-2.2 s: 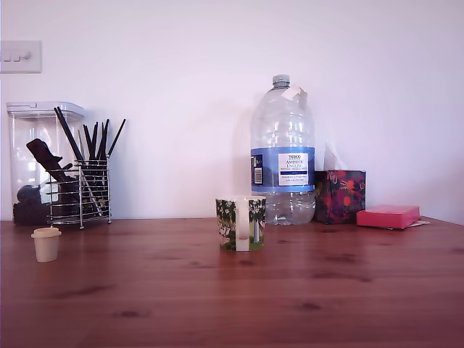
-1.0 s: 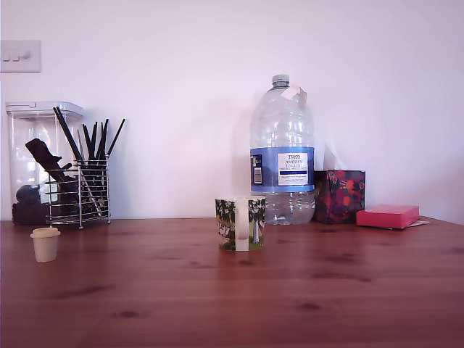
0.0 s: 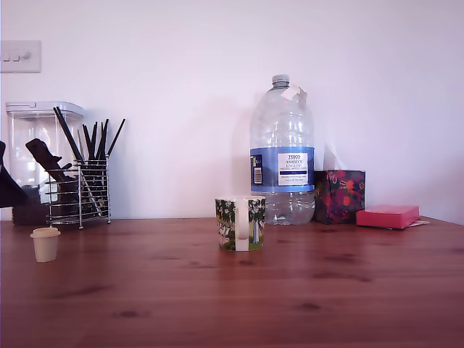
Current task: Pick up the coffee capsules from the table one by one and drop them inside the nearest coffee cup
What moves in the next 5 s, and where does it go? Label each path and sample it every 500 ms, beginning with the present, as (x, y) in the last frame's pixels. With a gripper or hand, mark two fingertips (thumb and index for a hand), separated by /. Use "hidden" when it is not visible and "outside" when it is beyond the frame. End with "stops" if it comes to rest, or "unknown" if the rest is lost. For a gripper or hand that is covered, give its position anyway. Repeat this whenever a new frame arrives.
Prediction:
beige coffee capsule: (46, 244) (46, 244) hidden hidden hidden hidden hidden (106, 96) (141, 103) (184, 111) (222, 130)
black robot gripper: (28, 199)/(22, 199) (32, 191)/(0, 191) (55, 226)/(14, 228) (70, 249)/(32, 250) (70, 251)/(53, 250) (82, 228)/(68, 227) (98, 202)/(84, 202) (123, 123)/(109, 125) (161, 114)/(146, 116) (202, 121)/(187, 125) (237, 140)/(222, 143)

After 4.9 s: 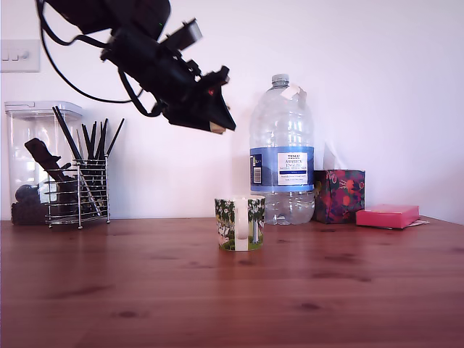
beige coffee capsule: (219, 118) (233, 177) hidden hidden hidden hidden hidden hidden hidden hidden hidden
black robot gripper: (234, 128)/(220, 131) (247, 187)/(232, 190) (253, 198)/(232, 200) (258, 196)/(227, 197) (251, 182)/(229, 183) (233, 166)/(222, 168) (214, 155)/(206, 156) (194, 143)/(190, 144) (185, 163)/(181, 165) (174, 193)/(170, 196) (152, 204)/(162, 206)
human hand: outside outside outside outside outside outside outside (315, 341)/(347, 254) (284, 216)/(232, 116) outside outside

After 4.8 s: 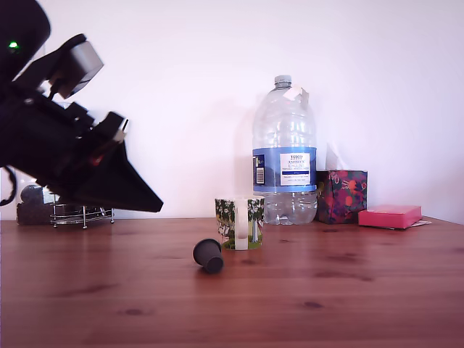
black coffee capsule: (208, 256) (207, 256) (207, 256) (207, 256) (207, 256) (207, 256) (207, 256) (207, 250) (208, 243) (212, 190) (217, 125)
black robot gripper: (162, 206)/(157, 210) (138, 202)/(168, 201) (129, 200)/(179, 195) (178, 203)/(190, 200) (217, 213)/(204, 210) (228, 236)/(215, 230) (225, 272)/(213, 260) (221, 265)/(214, 255) (218, 258)/(215, 250) (221, 203)/(217, 198) (226, 136)/(219, 133)

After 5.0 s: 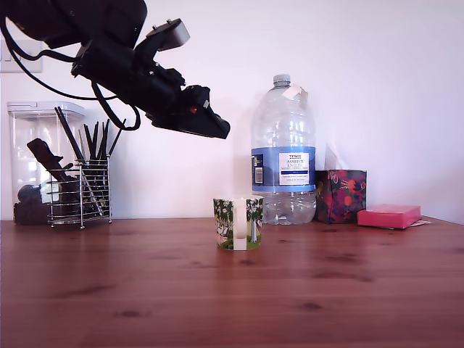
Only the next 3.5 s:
black coffee capsule: (217, 125) (222, 148) (228, 171) hidden hidden hidden hidden hidden
black robot gripper: (226, 136)/(219, 133) (230, 158)/(222, 157) (234, 180)/(224, 180) (234, 180)/(224, 181) (233, 175)/(223, 177) (198, 157)/(188, 160) (111, 122)/(104, 124) (68, 104)/(62, 106)

